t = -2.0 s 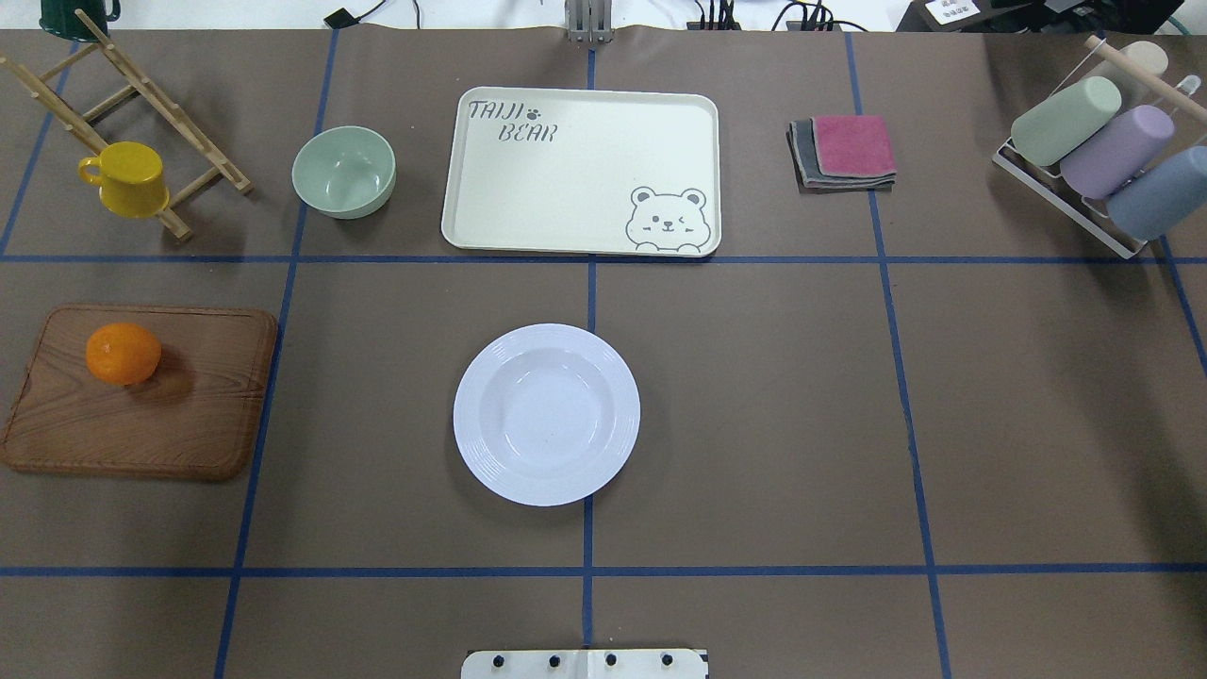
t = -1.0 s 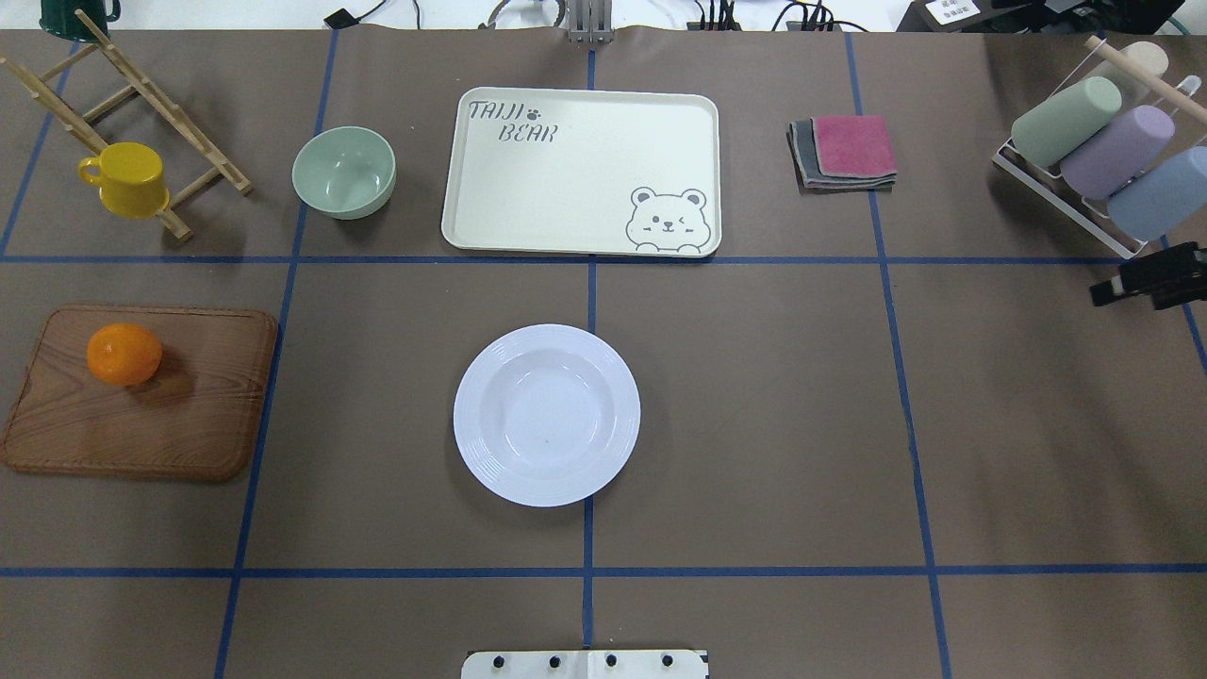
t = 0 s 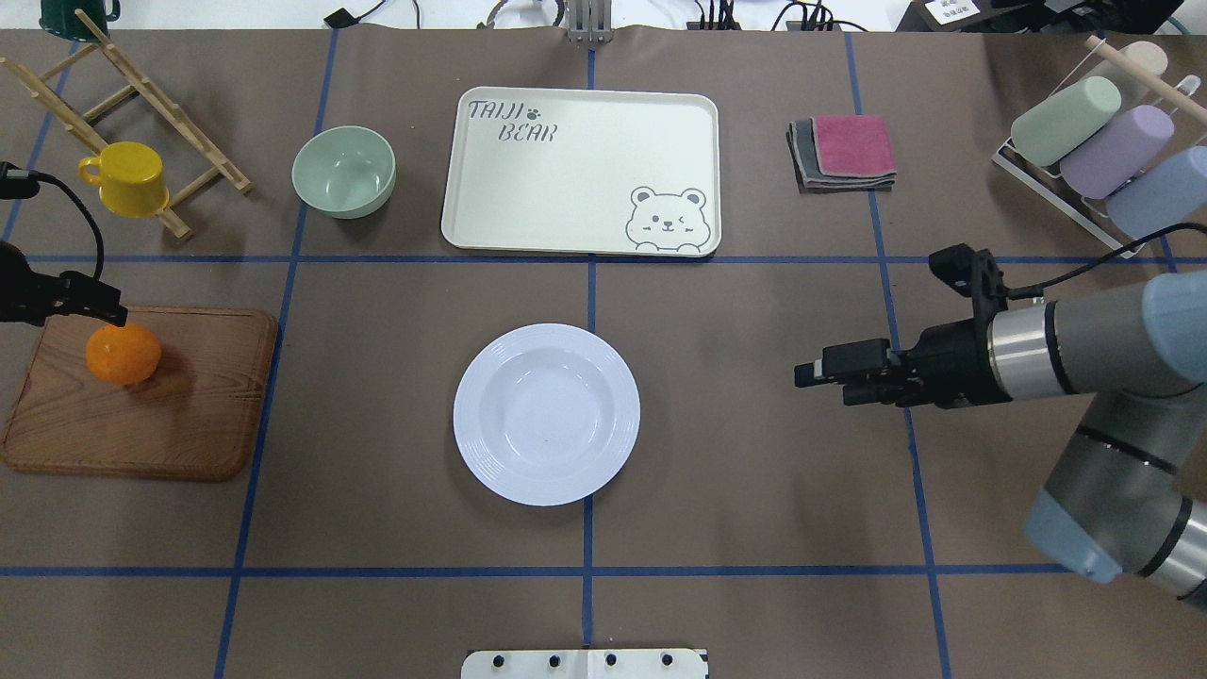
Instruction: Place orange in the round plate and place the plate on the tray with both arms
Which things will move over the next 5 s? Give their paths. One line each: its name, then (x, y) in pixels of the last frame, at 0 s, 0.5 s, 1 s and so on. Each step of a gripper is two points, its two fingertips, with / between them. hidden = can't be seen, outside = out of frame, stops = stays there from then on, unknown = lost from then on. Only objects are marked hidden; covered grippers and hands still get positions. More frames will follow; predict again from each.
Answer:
orange: (123, 353) (123, 353) (123, 353) (123, 353) (124, 353) (141, 351) (253, 315) (404, 343) (490, 394) (520, 396) (522, 397)
robot's left gripper: (42, 316)/(117, 317) (68, 331)/(142, 331) (73, 333)/(146, 333) (85, 336)/(156, 336) (98, 341)/(165, 339) (117, 341)/(171, 339) (233, 310)/(289, 299) (381, 337)/(439, 322) (463, 386)/(519, 371) (481, 390)/(538, 373) (472, 383)/(541, 363)
robot's right gripper: (797, 376)/(842, 393) (721, 418)/(766, 433) (709, 418)/(754, 434) (708, 418)/(753, 435) (708, 418)/(753, 434) (702, 415)/(746, 432) (641, 375)/(686, 398) (621, 355)/(666, 378) (622, 368)/(666, 390) (607, 383)/(651, 405) (603, 398)/(648, 419)

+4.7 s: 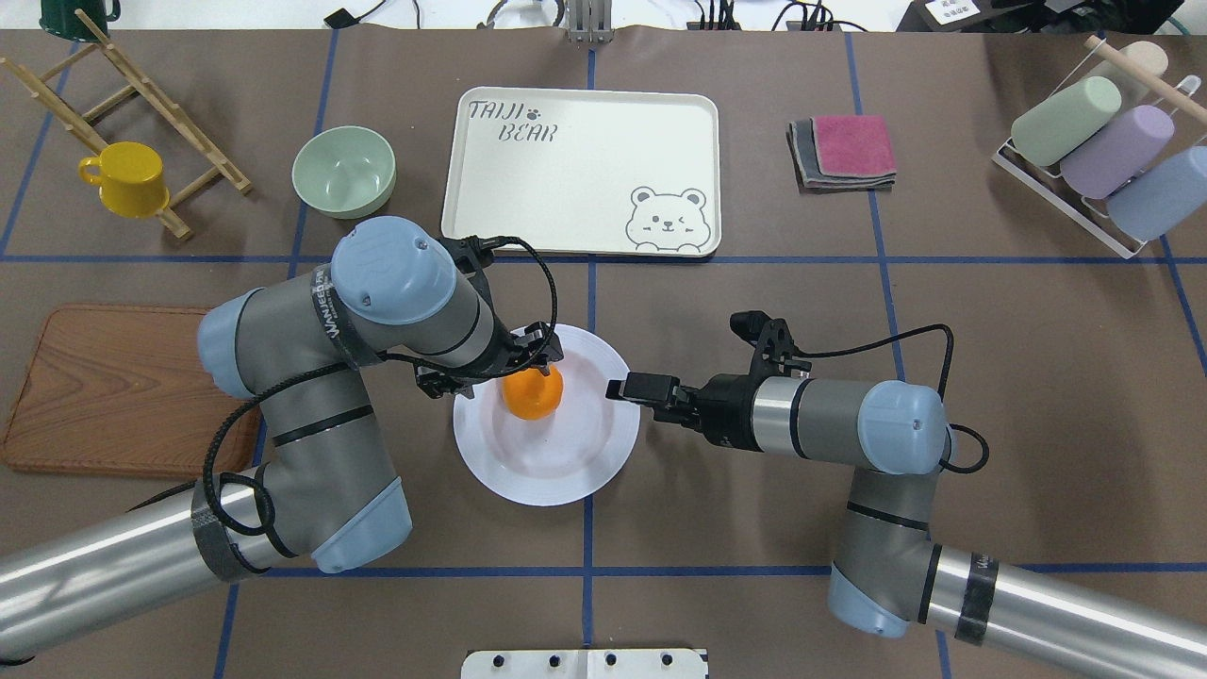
orange: (532, 389) (515, 403) (512, 396) (509, 385) (495, 375) (479, 340) (493, 235) (528, 146) (549, 135) (561, 142) (580, 157)
white round plate: (547, 413) (547, 413) (541, 411) (534, 407) (526, 388) (513, 349) (523, 250) (552, 165) (567, 152) (574, 161) (578, 175)
robot's left gripper: (474, 385)/(541, 365) (472, 381)/(541, 361) (463, 370)/(533, 349) (410, 339)/(482, 318) (340, 309)/(416, 293) (246, 275)/(327, 273) (167, 250)/(249, 262) (109, 243)/(190, 263) stops
robot's right gripper: (605, 389)/(649, 410) (598, 406)/(643, 427) (581, 414)/(624, 434) (583, 410)/(598, 420) (584, 407)/(586, 408) (570, 364)/(571, 366) (567, 257)/(568, 259) (590, 189)/(591, 192) (591, 181)/(592, 183) (597, 187)/(599, 192) (571, 189)/(615, 230)

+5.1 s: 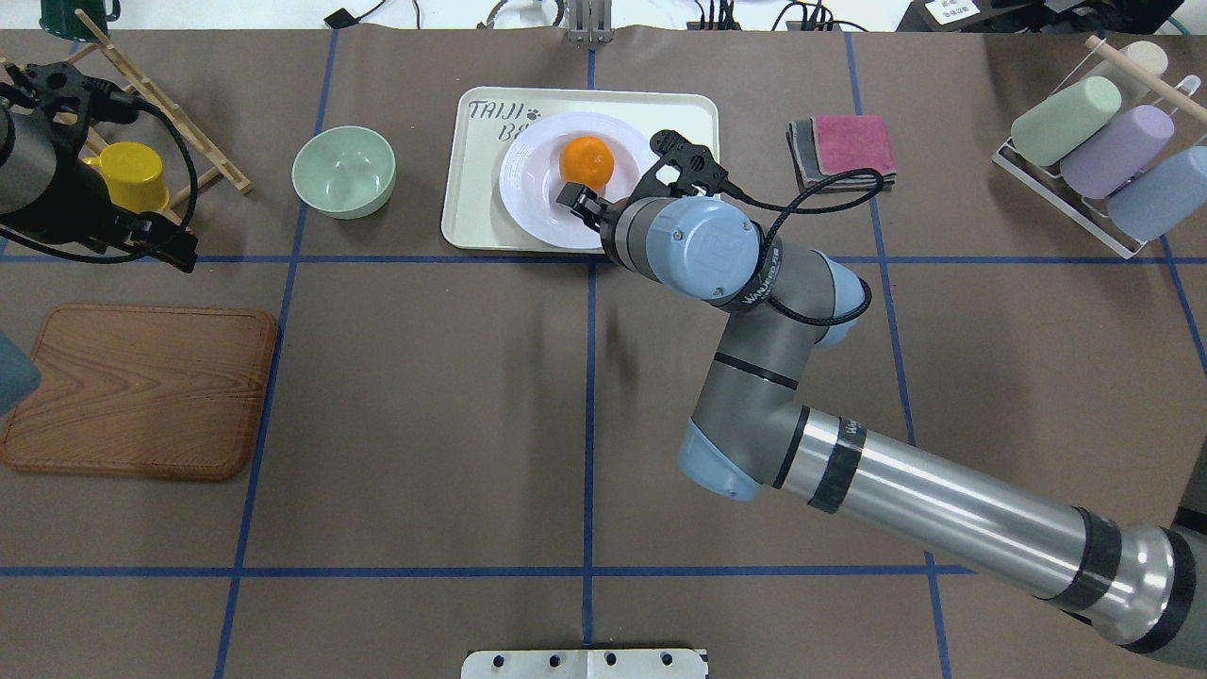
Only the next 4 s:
robot's left gripper: (105, 244)/(187, 262) (104, 244)/(186, 263) (98, 251)/(179, 269) (63, 281)/(144, 298) (8, 303)/(91, 323) outside/(4, 312) outside outside outside
robot's right gripper: (578, 208)/(634, 246) (644, 246)/(715, 259) (786, 195)/(860, 197) (1021, 213)/(1095, 206) (1146, 252)/outside outside outside outside outside

